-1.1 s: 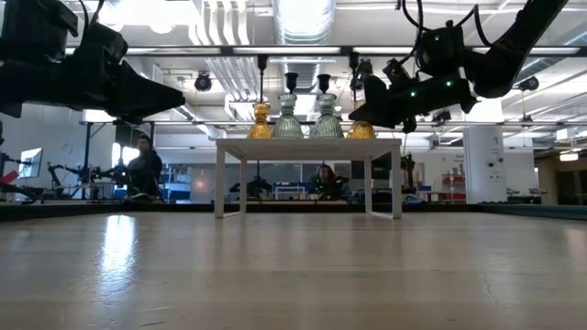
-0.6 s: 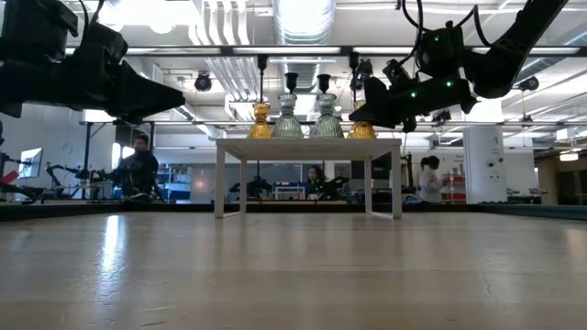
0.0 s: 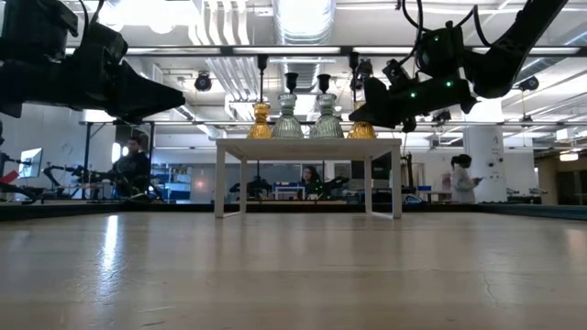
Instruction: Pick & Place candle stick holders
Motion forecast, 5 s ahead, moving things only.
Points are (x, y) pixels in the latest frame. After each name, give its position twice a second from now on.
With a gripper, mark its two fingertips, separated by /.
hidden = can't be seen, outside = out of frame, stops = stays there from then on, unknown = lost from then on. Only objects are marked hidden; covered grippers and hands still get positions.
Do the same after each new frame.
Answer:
robot's left gripper: (184, 100)/(182, 96) (184, 100)/(182, 96) (184, 100)/(182, 96) (184, 100)/(182, 96) (184, 100)/(182, 96) (184, 100)/(182, 96) (183, 105)/(181, 101) (183, 107)/(180, 104) (171, 80)/(168, 74) (150, 88)/(141, 82) (150, 92)/(141, 86)
robot's right gripper: (350, 119)/(355, 121) (343, 110)/(354, 116) (351, 76)/(363, 86) (393, 6)/(388, 25) (432, 30)/(431, 31) (460, 69)/(460, 69) (470, 62)/(469, 62) (464, 79)/(464, 79) (452, 90)/(452, 90) stops

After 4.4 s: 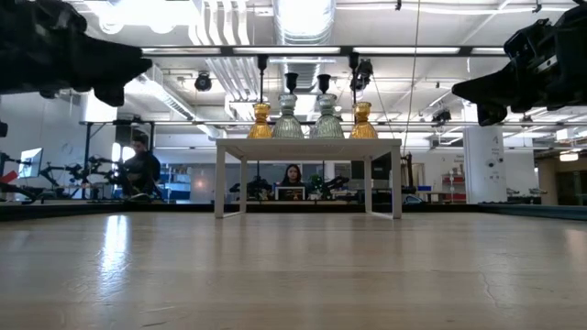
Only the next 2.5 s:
robot's left gripper: (153, 77)/(145, 70) (149, 93)/(141, 87) stops

